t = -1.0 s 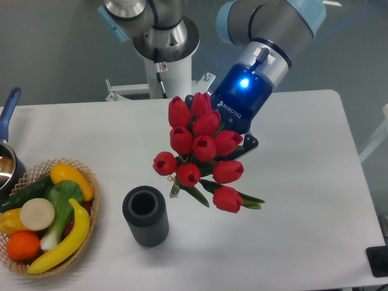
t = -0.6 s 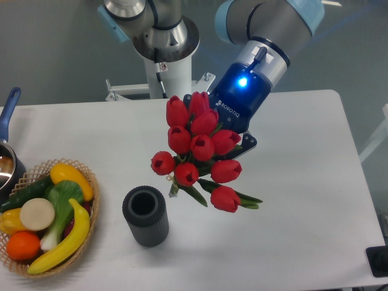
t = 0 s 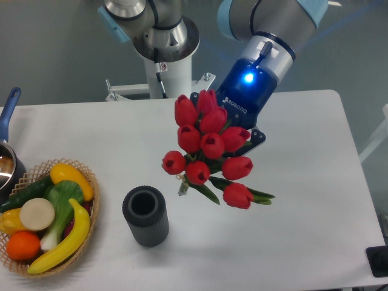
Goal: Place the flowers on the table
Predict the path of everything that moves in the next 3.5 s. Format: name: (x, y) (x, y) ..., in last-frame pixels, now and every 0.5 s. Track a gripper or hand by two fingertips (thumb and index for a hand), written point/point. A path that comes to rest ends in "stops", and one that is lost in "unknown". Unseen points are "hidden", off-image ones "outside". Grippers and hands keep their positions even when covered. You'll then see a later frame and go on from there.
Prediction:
red tulip bouquet: (212, 152) (237, 155) (256, 156) (264, 160) (270, 170) (273, 181) (274, 190) (274, 195)
dark ribbed vase: (145, 216) (145, 216) (145, 216) (145, 216) (145, 212) (142, 208) (136, 208) (132, 207)
human hand: outside outside outside (142, 271)/(144, 261) (140, 255)/(154, 244) (138, 235)/(167, 225) outside outside
gripper: (206, 172)/(186, 159) (234, 169)/(213, 160) (259, 158)/(240, 154) (269, 146)/(252, 144) (276, 153)/(260, 151) (281, 168)/(265, 165) (280, 176)/(265, 174) (294, 179)/(265, 174)

